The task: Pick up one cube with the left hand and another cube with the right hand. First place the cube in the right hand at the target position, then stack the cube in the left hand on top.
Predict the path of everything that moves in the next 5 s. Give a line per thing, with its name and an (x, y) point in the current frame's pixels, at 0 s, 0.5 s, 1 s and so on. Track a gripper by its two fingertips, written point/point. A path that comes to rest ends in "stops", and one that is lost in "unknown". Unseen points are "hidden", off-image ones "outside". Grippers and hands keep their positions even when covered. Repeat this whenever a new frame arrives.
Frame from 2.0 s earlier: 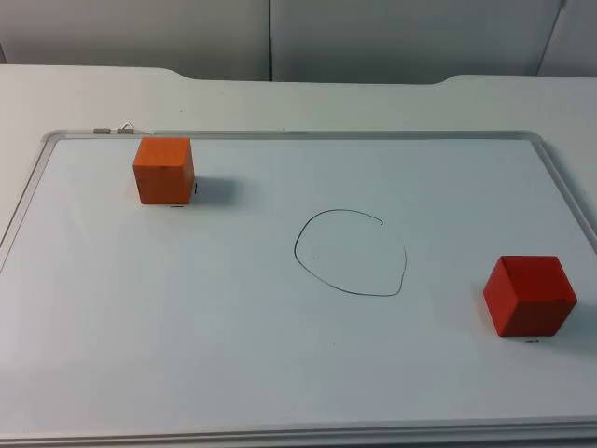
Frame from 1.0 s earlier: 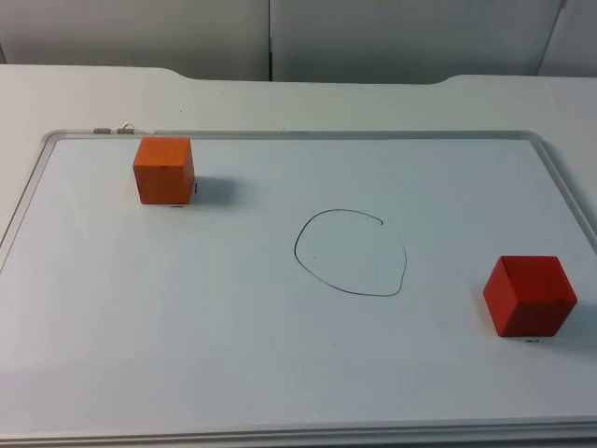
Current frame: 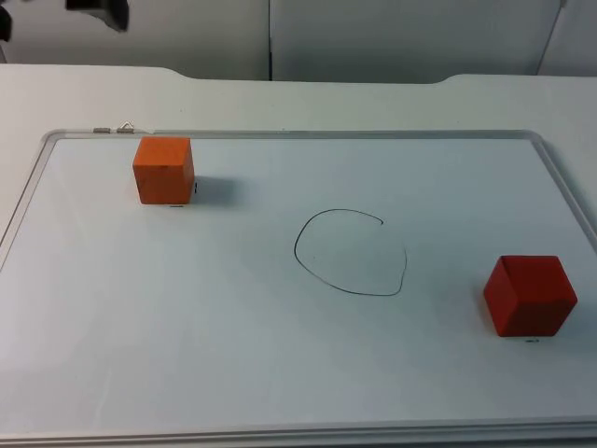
robot's left gripper: (25, 32)/(117, 25) (112, 134)/(188, 131) (128, 169)/(200, 169) (142, 165)/(183, 165) outside stops
robot's right gripper: outside outside outside outside outside outside outside outside outside (523, 243)/outside (472, 282)/(563, 284)

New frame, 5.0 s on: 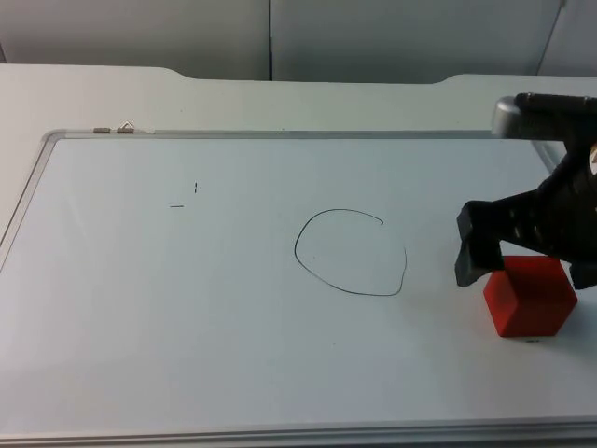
red cube: (530, 296) (524, 298) (551, 143) (566, 15) (519, 21) (424, 116) (374, 165) (363, 195) (366, 228) (366, 234) (366, 233)
robot's right gripper: (472, 282)/(563, 284) (482, 292)/(540, 294) (506, 196)/(558, 195) outside outside (371, 132)/(421, 100) (337, 149)/(383, 132) (328, 187)/(370, 172) (333, 235)/(372, 220) (331, 240)/(370, 225) (314, 243)/(382, 217)

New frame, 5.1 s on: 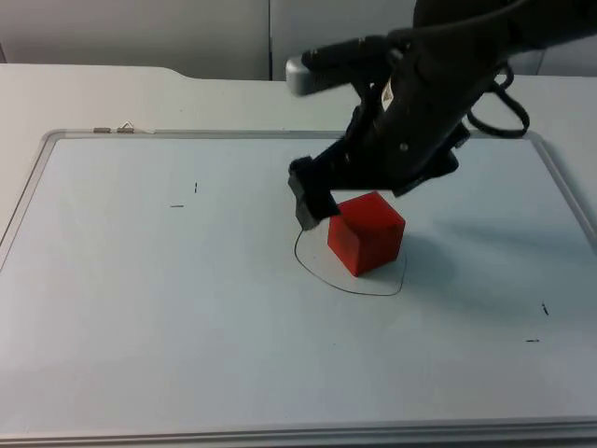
orange cube: hidden hidden hidden hidden hidden hidden hidden hidden (365, 152) (363, 169) (362, 186)
robot's left gripper: outside outside outside outside outside outside outside/(281, 14) (354, 98)/(399, 116) (363, 163)/(402, 182) (358, 184)/(396, 203) (359, 182)/(397, 201)
robot's right gripper: (309, 220)/(381, 194) outside outside stops

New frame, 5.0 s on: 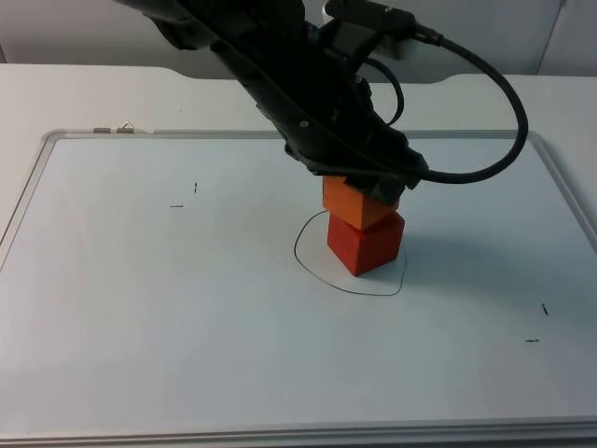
robot's left gripper: (359, 182)/(397, 201) (369, 150)/(429, 177) outside outside stops

